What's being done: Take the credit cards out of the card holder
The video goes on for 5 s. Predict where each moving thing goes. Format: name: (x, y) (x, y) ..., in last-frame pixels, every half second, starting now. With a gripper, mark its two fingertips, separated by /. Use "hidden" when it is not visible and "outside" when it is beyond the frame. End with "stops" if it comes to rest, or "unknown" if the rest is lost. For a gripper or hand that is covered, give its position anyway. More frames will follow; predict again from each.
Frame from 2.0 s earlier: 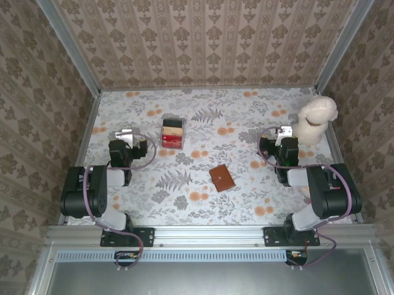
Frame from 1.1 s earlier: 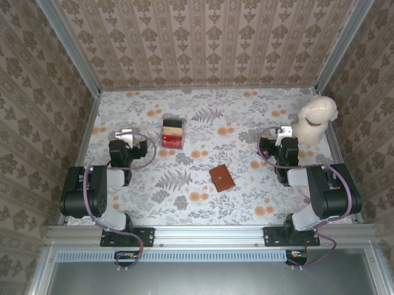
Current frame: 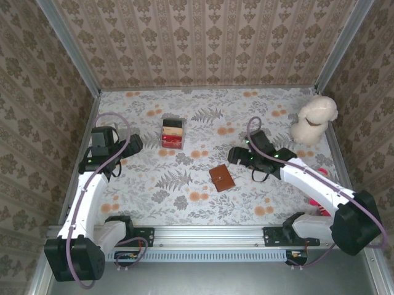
brown leather card holder: (222, 178) (222, 178) (210, 177) (193, 179) (190, 177) (188, 173) (189, 177) (189, 179) (189, 179) stops
robot's left gripper: (115, 149)/(136, 141) (119, 149)/(140, 141) (128, 151)/(147, 145) (142, 154)/(161, 151) (145, 156)/(163, 152) (158, 154)/(172, 152) (177, 161)/(187, 160) (175, 180)/(182, 179) (178, 184)/(184, 182) (179, 185)/(184, 182) (181, 183)/(183, 181)
robot's right gripper: (232, 157)/(251, 162) (221, 174)/(233, 176) (199, 170)/(210, 170) (192, 170)/(203, 170) (192, 190)/(195, 190) (199, 183)/(202, 183) (202, 174)/(206, 175) (196, 171)/(199, 172) (195, 173)/(201, 173) (190, 176)/(195, 177) (189, 175)/(194, 176)

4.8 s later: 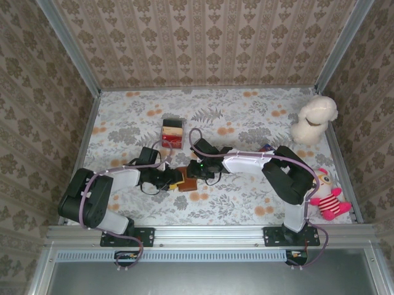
brown leather card holder: (187, 179) (187, 175) (186, 174) (185, 174) (185, 173) (185, 174) (184, 174) (185, 175) (191, 175) (195, 174) (195, 172)
robot's left gripper: (180, 184)/(184, 181) (181, 179)/(183, 178) (182, 178)/(182, 178) (181, 177)/(181, 177) (180, 177)/(180, 177) (179, 178)/(180, 178) (179, 178)/(180, 178) (176, 179)/(180, 177) (168, 170)/(179, 164) (158, 169)/(174, 161) (169, 172)/(181, 163)
robot's right gripper: (189, 176)/(194, 176) (188, 173)/(197, 174) (186, 174)/(196, 174) (192, 172)/(198, 172) (199, 171)/(205, 171) (195, 170)/(205, 170) (189, 171)/(200, 170) (196, 172)/(197, 172) (201, 164)/(202, 164) (195, 163)/(195, 163) (214, 164)/(214, 164)

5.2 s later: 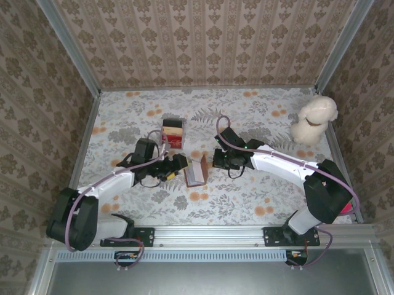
robot's left gripper: (177, 173)/(188, 165) (189, 172)/(198, 165) (202, 170)/(208, 166) (206, 172)/(211, 169) (206, 173)/(209, 171) (206, 173)/(206, 173) (205, 175)/(205, 175) (204, 175)/(204, 175) (190, 167)/(195, 165) (186, 175)/(190, 174) (183, 178)/(187, 177)
robot's right gripper: (217, 163)/(217, 163) (220, 165)/(220, 165) (218, 167)/(218, 167) (220, 168)/(221, 169) (219, 164)/(223, 165) (212, 168)/(213, 168) (211, 174)/(211, 174) stops

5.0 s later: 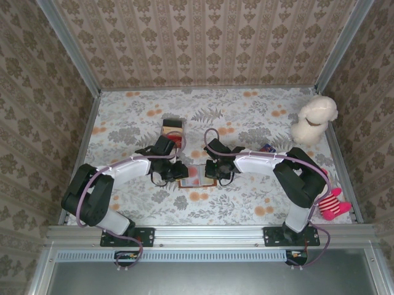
robot's right gripper: (210, 175)/(210, 176) (209, 175)/(210, 176) (209, 175)/(210, 176) (209, 175)/(210, 176) (209, 175)/(210, 176) (209, 175)/(210, 176) (209, 175)/(210, 176) (209, 175)/(210, 176) (209, 175)/(210, 176) (209, 175)/(211, 175) (196, 173)/(204, 172)

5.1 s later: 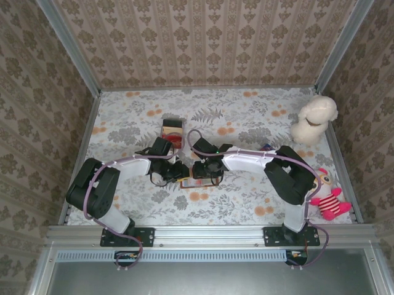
robot's left gripper: (186, 178)/(189, 177) (185, 178)/(188, 177) (184, 178)/(187, 177) (185, 178)/(189, 176) (186, 179)/(190, 177) (186, 174)/(189, 173) (186, 178)/(190, 176) (191, 176)/(193, 175) (198, 174)/(201, 172) (206, 172)/(212, 170) (200, 168)/(204, 166)
robot's right gripper: (197, 175)/(206, 174) (200, 176)/(206, 176) (200, 176)/(206, 176) (200, 176)/(205, 176) (200, 176)/(205, 176) (200, 176)/(205, 176) (200, 176)/(204, 176) (199, 175)/(204, 176) (208, 162)/(216, 164) (217, 163)/(225, 165) (211, 170)/(215, 170)

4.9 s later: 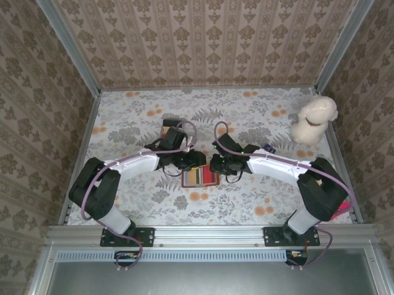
robot's left gripper: (202, 166)/(207, 164) (197, 175)/(200, 174) (197, 175)/(200, 174) (199, 174)/(202, 172) (202, 174)/(205, 173) (204, 172)/(207, 171) stops
robot's right gripper: (213, 168)/(217, 169) (211, 170)/(215, 171) (206, 169)/(209, 169) (210, 174)/(214, 174) (212, 175)/(216, 176) (212, 174)/(215, 175) (212, 173)/(215, 174) (212, 171)/(214, 172) (218, 172)/(220, 173) (217, 172)/(218, 173) (220, 174)/(223, 175)

